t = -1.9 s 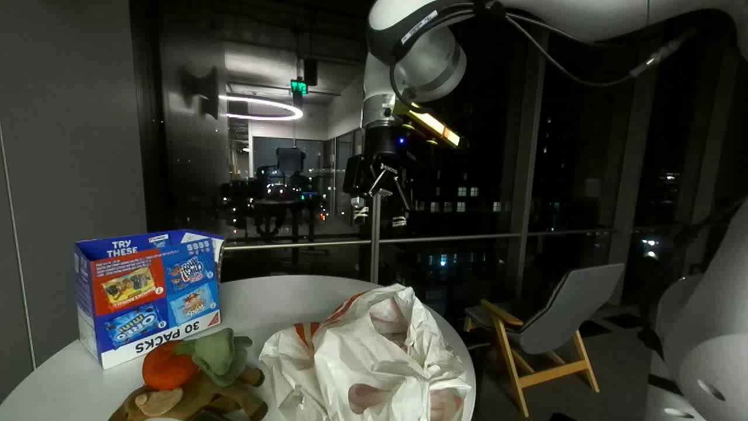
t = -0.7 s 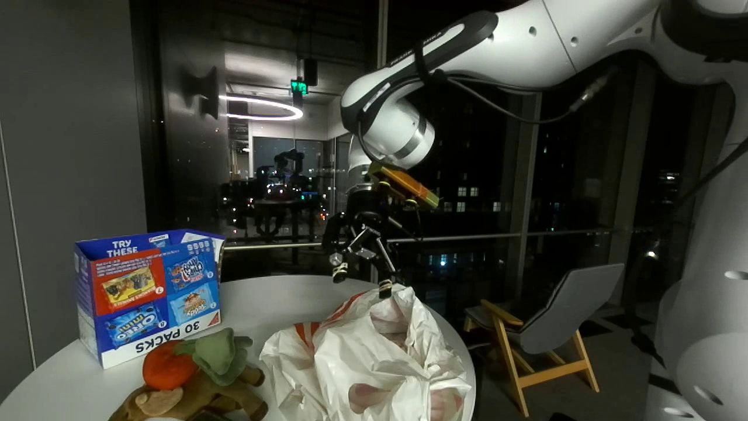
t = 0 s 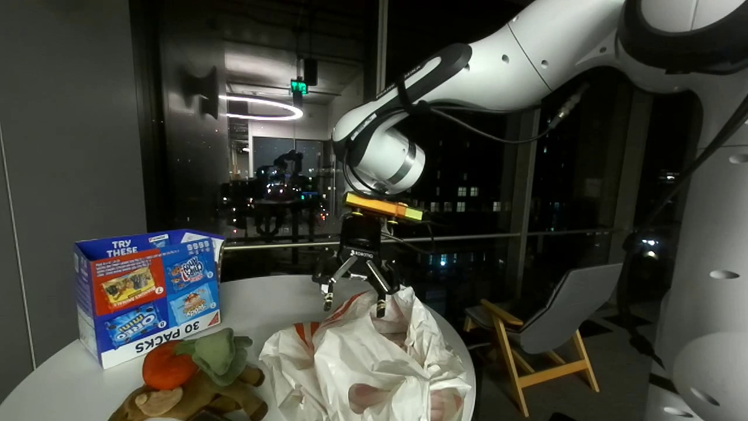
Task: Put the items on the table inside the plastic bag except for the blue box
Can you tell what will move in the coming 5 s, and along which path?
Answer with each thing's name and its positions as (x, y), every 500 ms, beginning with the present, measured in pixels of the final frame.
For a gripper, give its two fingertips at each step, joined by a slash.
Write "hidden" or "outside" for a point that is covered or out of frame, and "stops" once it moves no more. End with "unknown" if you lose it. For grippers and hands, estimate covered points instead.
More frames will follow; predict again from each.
white plastic bag: (365, 365) (363, 364) (359, 362) (349, 353) (340, 340) (336, 335) stops
gripper: (381, 316)/(332, 311) (384, 322)/(347, 323) (356, 324)/(348, 324) (329, 310)/(328, 310) (317, 290)/(316, 290) (318, 286)/(307, 286) (343, 267)/(308, 265) (325, 260)/(282, 256) (268, 301)/(224, 320) (218, 320)/(182, 354) (216, 330)/(188, 366)

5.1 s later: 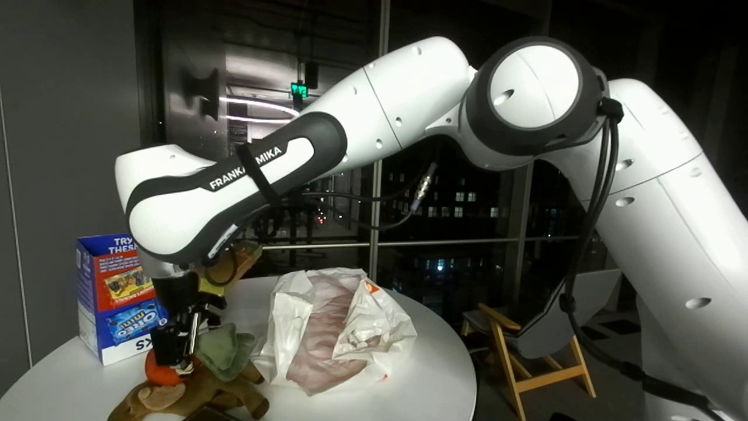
brown plush moose toy: (192, 385) (200, 382) (209, 379) (213, 372) (202, 351) (208, 283) (253, 224) (338, 235) (381, 265) (364, 291) (332, 291)
gripper: (217, 335)/(190, 371) (231, 338)/(206, 374) (255, 346)/(231, 377) (251, 356)/(240, 366) (240, 344)/(235, 348) (225, 274)/(219, 274) (282, 220)/(276, 220) (365, 223)/(359, 225) (405, 252)/(401, 255) (379, 276)/(375, 280) (351, 274)/(347, 277)

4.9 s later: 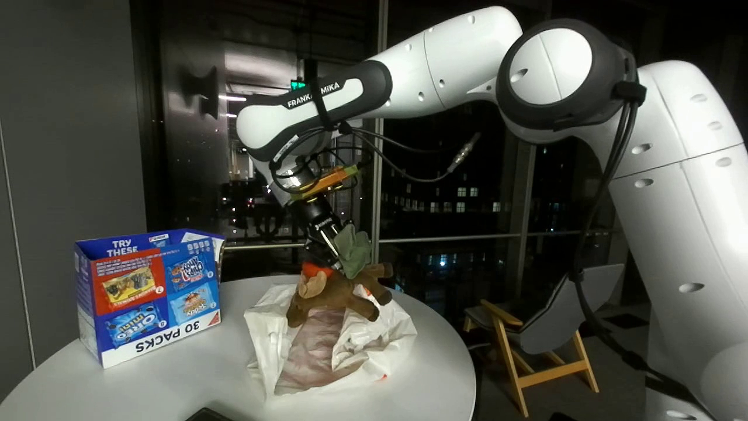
white plastic bag: (331, 337) (327, 336) (325, 334) (327, 330) (326, 325) (323, 319) stops
brown plush moose toy: (337, 287) (321, 303) (312, 314) (313, 319) (309, 321) (301, 321) stops
gripper: (356, 270)/(351, 274) (338, 288)/(332, 291) (334, 303)/(328, 304) (335, 312)/(329, 314) (333, 307)/(328, 310) (322, 305)/(310, 312) (315, 292)/(280, 301) (298, 269)/(259, 269) (291, 299)/(254, 302) (294, 304)/(257, 309) (274, 346)/(236, 357)

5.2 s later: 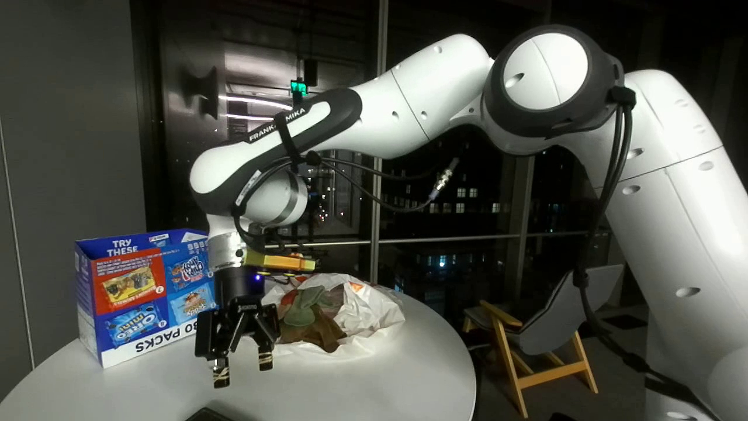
black rectangular block: (214, 420) (214, 420) (214, 420) (239, 403) (265, 386) (290, 369) (306, 359) (317, 346) (325, 329) (327, 324) (318, 320)
gripper: (268, 368)/(228, 385) (262, 404)/outside outside outside (250, 410)/outside (305, 369)/(278, 379) (326, 358)/(298, 362) (329, 358)/(300, 358) (339, 337)/(313, 333) (340, 334)/(315, 332) (331, 329)/(307, 325)

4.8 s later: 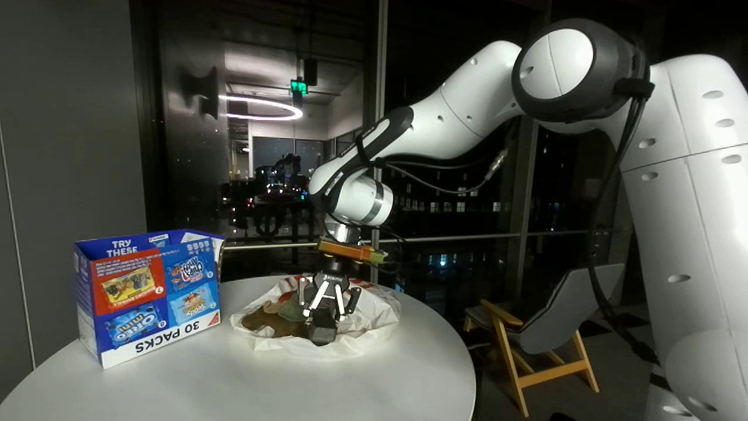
black rectangular block: (324, 324) (311, 316) (310, 316) (315, 313) (310, 324) (305, 335) (303, 339) (296, 338) (293, 338) (304, 339) (301, 327)
gripper: (335, 332)/(311, 329) (321, 325)/(298, 319) (320, 330)/(298, 322) (326, 322)/(305, 314) (333, 324)/(299, 310) (325, 334)/(287, 321) (324, 337)/(286, 324) (300, 350)/(262, 335) (294, 354)/(260, 335) (312, 349)/(294, 340) (291, 351)/(284, 348)

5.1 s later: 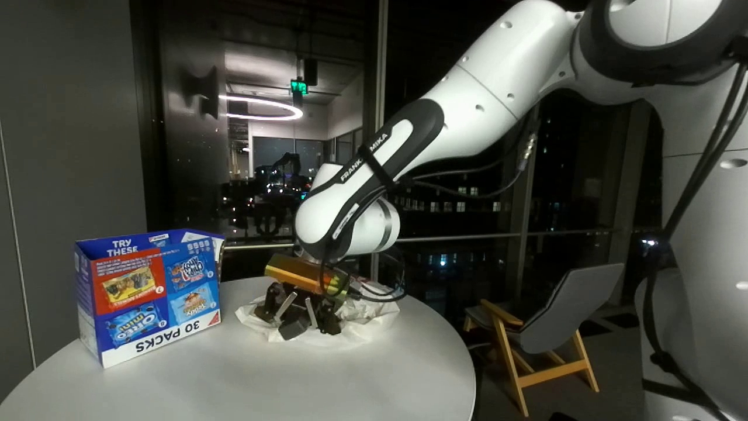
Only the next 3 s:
black rectangular block: (298, 322) (325, 307) (333, 303) (339, 299) (344, 298) stops
gripper: (294, 338)/(286, 335) (326, 319)/(319, 317) (333, 309)/(327, 307) (347, 301)/(326, 298) (358, 290)/(326, 288) (351, 290)/(318, 288) (351, 273)/(318, 272)

